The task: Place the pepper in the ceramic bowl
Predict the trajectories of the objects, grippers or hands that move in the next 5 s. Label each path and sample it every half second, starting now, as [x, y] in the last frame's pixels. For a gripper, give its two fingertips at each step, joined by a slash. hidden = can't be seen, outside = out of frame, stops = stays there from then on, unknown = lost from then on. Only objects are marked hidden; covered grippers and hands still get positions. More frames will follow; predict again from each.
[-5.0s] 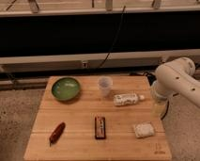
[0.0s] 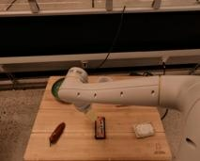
robot's right gripper: [94, 121]/[79, 104] [89, 123]/[72, 108] [83, 129]/[65, 115] [79, 133]/[61, 121] [77, 135]/[58, 125] [75, 137]/[55, 129] [73, 137]/[53, 131] [70, 138]/[50, 134] [69, 139]/[49, 136] [69, 139]/[48, 136] [67, 139]/[50, 137]

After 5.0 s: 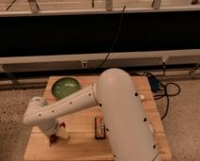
dark red pepper: [57, 134] [60, 130] [62, 127] [65, 123] [67, 120] [70, 116] [72, 113] [75, 109] [78, 105] [80, 102] [79, 102]
robot's right gripper: [67, 139]/[50, 137] [60, 138]/[55, 138] [60, 136]/[57, 135] [62, 130]/[60, 130] [66, 122]/[63, 121] [70, 116]/[68, 116] [76, 110]/[73, 109] [81, 107]/[79, 106] [81, 107]/[79, 106] [80, 106]/[78, 106] [79, 107]/[77, 106]

